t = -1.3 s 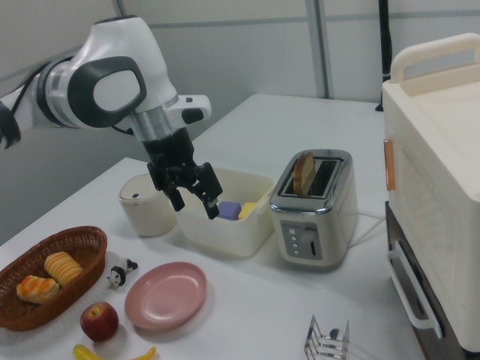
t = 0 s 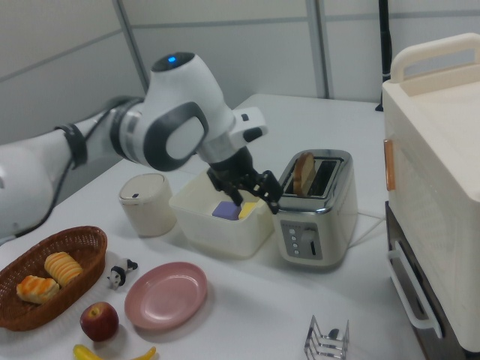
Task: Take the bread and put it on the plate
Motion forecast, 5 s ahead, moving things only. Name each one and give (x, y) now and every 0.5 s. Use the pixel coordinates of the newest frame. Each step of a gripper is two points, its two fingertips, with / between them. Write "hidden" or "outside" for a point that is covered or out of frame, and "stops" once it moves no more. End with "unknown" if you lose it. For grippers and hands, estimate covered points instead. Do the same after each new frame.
slice of toast bread: (303, 186) (303, 186) (303, 186) (303, 172) (303, 155) (253, 187) (204, 219) (161, 250) (134, 275) (151, 290) (167, 297)
gripper: (275, 211)/(241, 204) (302, 194)/(268, 190) (316, 181)/(287, 180) (305, 178)/(299, 178) (301, 144)/(297, 144) (275, 160)/(271, 160) (211, 200)/(206, 199) (164, 236)/(159, 236) (138, 261)/(133, 260) (152, 262)/(140, 261) (177, 241)/(144, 238)

